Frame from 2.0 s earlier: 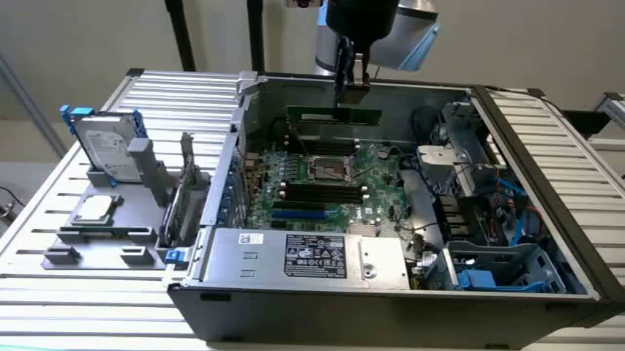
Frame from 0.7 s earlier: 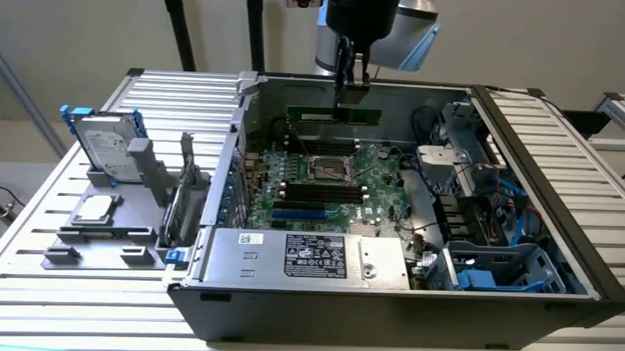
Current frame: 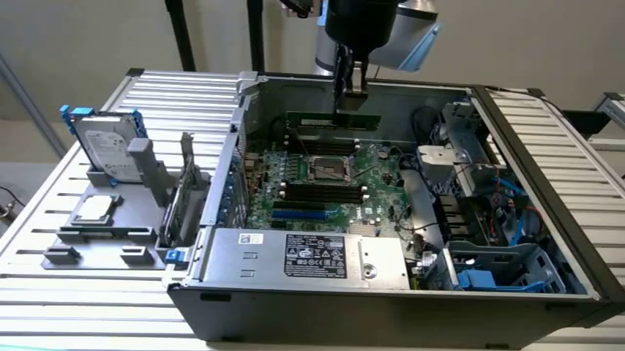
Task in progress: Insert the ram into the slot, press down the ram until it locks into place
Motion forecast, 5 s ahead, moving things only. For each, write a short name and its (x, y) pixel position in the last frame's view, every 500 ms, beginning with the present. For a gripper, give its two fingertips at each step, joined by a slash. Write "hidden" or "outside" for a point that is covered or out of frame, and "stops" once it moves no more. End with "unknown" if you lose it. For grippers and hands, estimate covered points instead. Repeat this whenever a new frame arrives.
green RAM stick: (333, 121) (332, 126) (332, 132) (331, 137) (330, 144) (331, 151) (331, 156) (330, 162) (329, 166) (329, 170) (328, 175)
gripper: (339, 121)/(339, 123) (338, 127)/(338, 128) (337, 132)/(337, 134) (336, 138)/(337, 140) (336, 145)/(336, 146) (335, 152)/(336, 154) (335, 157)/(335, 159) (335, 162)/(335, 164) (334, 166)/(334, 168) (334, 170)/(334, 172) (333, 174)/(333, 176)

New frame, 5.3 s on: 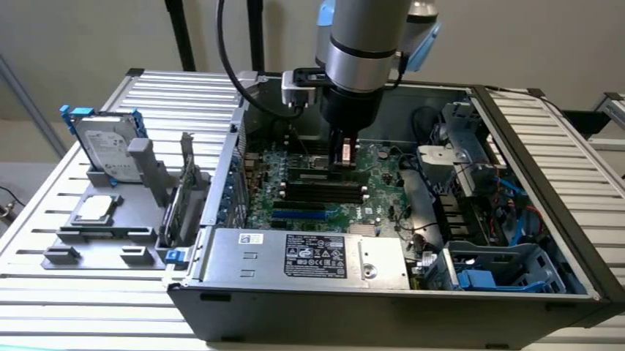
gripper: (333, 177)/(333, 178) (332, 180)/(332, 182) (331, 184)/(331, 186) (330, 186)/(330, 188) stops

